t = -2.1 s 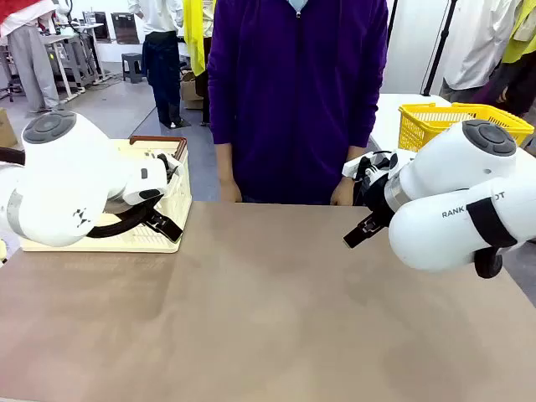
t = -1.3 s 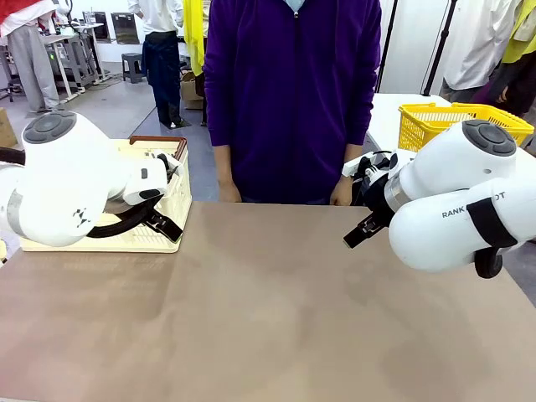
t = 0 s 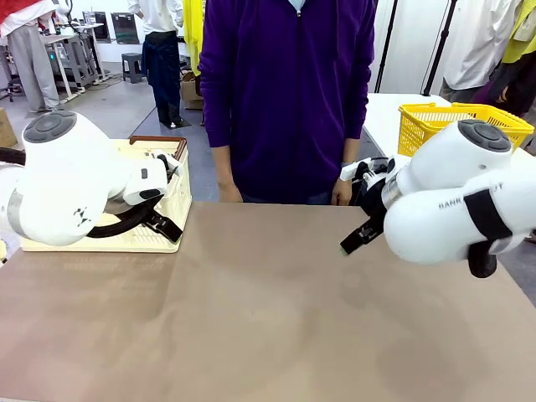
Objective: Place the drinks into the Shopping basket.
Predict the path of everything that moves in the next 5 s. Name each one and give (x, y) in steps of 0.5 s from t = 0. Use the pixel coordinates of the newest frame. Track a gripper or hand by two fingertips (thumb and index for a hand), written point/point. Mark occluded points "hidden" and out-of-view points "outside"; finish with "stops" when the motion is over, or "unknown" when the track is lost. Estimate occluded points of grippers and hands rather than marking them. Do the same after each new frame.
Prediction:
blue drink can: hidden hidden hidden hidden (465, 100) (380, 130) (296, 160) (312, 176) (276, 234) (258, 275) (243, 308)
hand on the left: (242, 205)/(236, 215) (243, 205)/(237, 215) (243, 206)/(237, 216) (244, 206)/(238, 217) (245, 207)/(239, 217) (269, 179)/(271, 193) (293, 151)/(304, 169) (307, 165)/(316, 186) (278, 219)/(277, 250) (264, 240)/(253, 262) (245, 248)/(228, 260)
hand on the right: (332, 203)/(339, 210) (335, 201)/(341, 207) (378, 169)/(388, 170) (422, 137)/(435, 133) (461, 93)/(477, 84) (381, 114)/(391, 121) (301, 136)/(305, 157) (333, 162)/(319, 188) (355, 207)/(362, 215) (340, 206)/(347, 215) (326, 206)/(332, 215)
robot's left gripper: (177, 242)/(149, 225) (194, 228)/(168, 237) (31, 104)/(33, 149) outside outside stops
robot's right gripper: (372, 238)/(344, 253) (390, 246)/(364, 227) (533, 180)/outside outside outside stops

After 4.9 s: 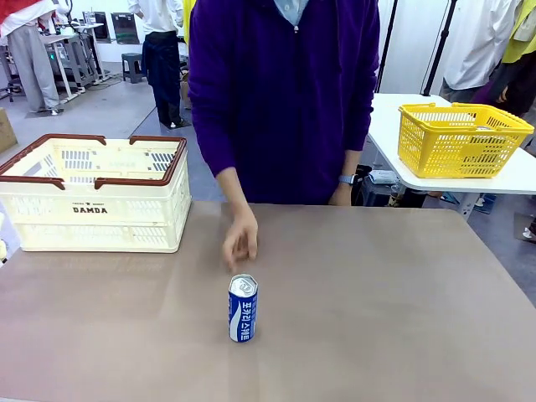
blue drink can: (243, 308) (243, 308) (243, 308) (243, 308) (243, 308) (243, 308) (243, 308) (243, 308) (243, 308) (242, 309) (234, 294)
hand on the left: (253, 257)/(234, 271) (215, 210)/(206, 219) (220, 204)/(213, 213) (215, 203)/(208, 213) (213, 203)/(206, 213) outside outside outside (266, 207)/(261, 219) (294, 192)/(292, 204) (317, 157)/(323, 171)
hand on the right: (328, 206)/(335, 215) (314, 207)/(321, 216) (324, 206)/(331, 213) (334, 205)/(341, 210) (336, 204)/(343, 209) (341, 204)/(348, 209) (385, 181)/(397, 184) (439, 152)/(457, 153) (469, 133)/(490, 132) (460, 114)/(479, 111) (395, 105)/(413, 110)
robot's left gripper: outside outside (74, 123)/(48, 160) (208, 212)/(163, 212) (217, 222)/(172, 219) (247, 246)/(200, 245) (262, 285)/(215, 280) (265, 300)/(219, 294) (262, 309)/(217, 300) (259, 306)/(227, 300) (257, 304)/(230, 298)

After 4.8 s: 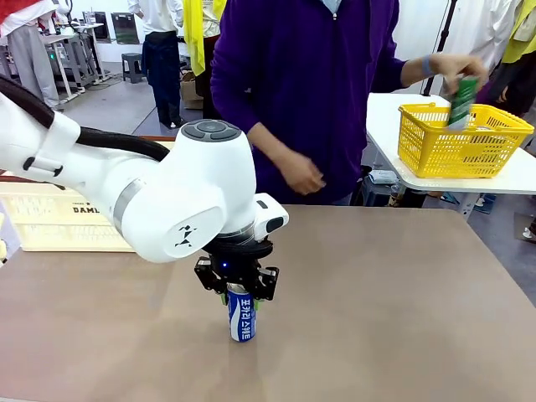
blue drink can: (241, 310) (223, 271) (141, 255) (59, 240) (3, 195) (39, 111) (62, 147) (70, 178) (70, 184) (72, 188) (89, 215)
green drink can: (461, 103) (316, 134) (273, 168) (229, 202) (207, 224) stops
hand on the left: (322, 175)/(324, 185) (310, 129)/(321, 151) (275, 167)/(270, 180) (240, 205)/(220, 210) (220, 231)/(193, 231) (223, 229)/(188, 231) (223, 228)/(188, 231) (224, 224)/(188, 227) (253, 175)/(250, 184) (234, 203)/(227, 213) (225, 203)/(219, 213)
hand on the right: (452, 92)/(479, 87) (310, 125)/(313, 144) (320, 155)/(325, 170) (329, 186)/(336, 197) (348, 204)/(354, 213) (340, 204)/(346, 213) (338, 204)/(345, 213) (338, 204)/(344, 214) (336, 204)/(343, 214) (328, 205)/(335, 214) (329, 205)/(336, 213)
robot's left gripper: (256, 305)/(230, 299) (241, 268)/(212, 261) (52, 200)/(14, 195) (5, 209)/outside (3, 189)/outside (42, 103)/(14, 105) (72, 132)/(49, 134) (80, 173)/(58, 173) (80, 180)/(58, 180) (82, 182)/(61, 183) (91, 188)/(70, 188)

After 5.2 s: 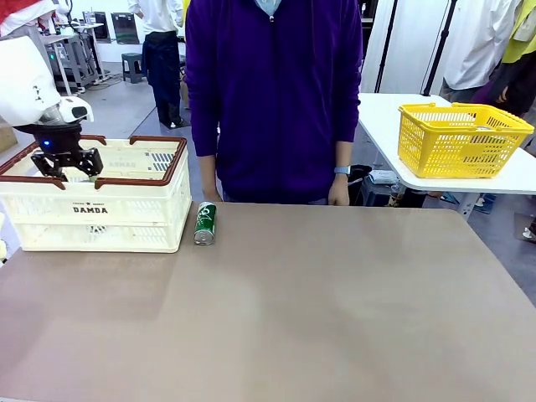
blue drink can: hidden hidden hidden hidden hidden hidden (482, 105) (400, 139) (312, 172) (330, 204) (391, 257)
hand on the left: (222, 203)/(215, 213) (230, 204)/(223, 214) (239, 204)/(233, 214) (267, 205)/(260, 216) (269, 205)/(262, 216) (261, 205)/(254, 215) (266, 204)/(259, 214) (290, 185)/(285, 197) (305, 164)/(308, 185) (325, 193)/(334, 221) (384, 240)/(397, 276)
hand on the right: (329, 204)/(337, 212) (337, 204)/(343, 210) (343, 204)/(350, 209) (404, 127)/(414, 129) (493, 112)/(508, 110) (479, 125)/(493, 121) (477, 101)/(497, 95) (395, 124)/(412, 129) (324, 161)/(326, 175) (337, 189)/(341, 196) (348, 195)/(353, 201)
robot's left gripper: (93, 186)/(66, 186) (95, 180)/(59, 180) (59, 119)/(24, 130) outside outside outside outside (164, 205)/(131, 201) (170, 207)/(136, 205) (243, 181)/(201, 186) (183, 135)/(146, 156)

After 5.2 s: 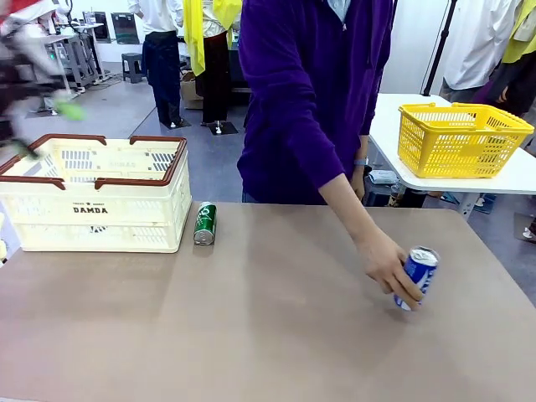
hand on the left: (408, 260)/(422, 298) (410, 277)/(414, 313) (310, 193)/(306, 200) (239, 201)/(232, 210) (224, 203)/(217, 213) (222, 203)/(215, 213) (223, 203)/(217, 213) (232, 203)/(226, 213) (242, 204)/(235, 214) (246, 204)/(240, 214) (248, 203)/(241, 214)
hand on the right: (353, 198)/(358, 203) (352, 192)/(357, 199) (349, 204)/(356, 212) (332, 205)/(339, 215) (325, 205)/(332, 214) (325, 205)/(332, 215) (328, 206)/(335, 215) (334, 205)/(341, 214) (339, 205)/(345, 215) stops
robot's left gripper: (83, 123)/(47, 157) outside (109, 141)/(76, 175) (218, 174)/(173, 181) (235, 193)/(198, 196) (242, 186)/(205, 190) (248, 195)/(215, 193) (242, 207)/(210, 199) (238, 214)/(207, 206) (230, 220)/(201, 212) (225, 223)/(196, 215)

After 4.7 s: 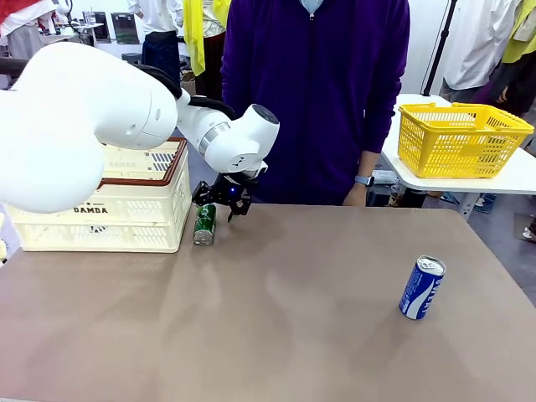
green drink can: (205, 224) (203, 224) (206, 224) (206, 224) (224, 209) (234, 152) (168, 112) (129, 135) (134, 167) (139, 181) (142, 214)
hand on the right: (343, 206)/(349, 215) (342, 206)/(348, 215) (342, 206)/(348, 215) (341, 206)/(348, 215) (343, 206)/(349, 215) (343, 206)/(349, 215) (347, 205)/(357, 210) (441, 139)/(453, 138) (484, 128)/(507, 118) (481, 135)/(501, 129) (492, 112)/(506, 96)
robot's left gripper: (229, 220)/(200, 212) (224, 224)/(195, 215) (216, 222)/(197, 217) (215, 222)/(197, 217) (235, 205)/(215, 204) (247, 147)/(225, 152) (181, 96)/(162, 107) (132, 121)/(112, 130) (148, 165)/(128, 172) (149, 178)/(129, 183) (155, 174)/(123, 181)

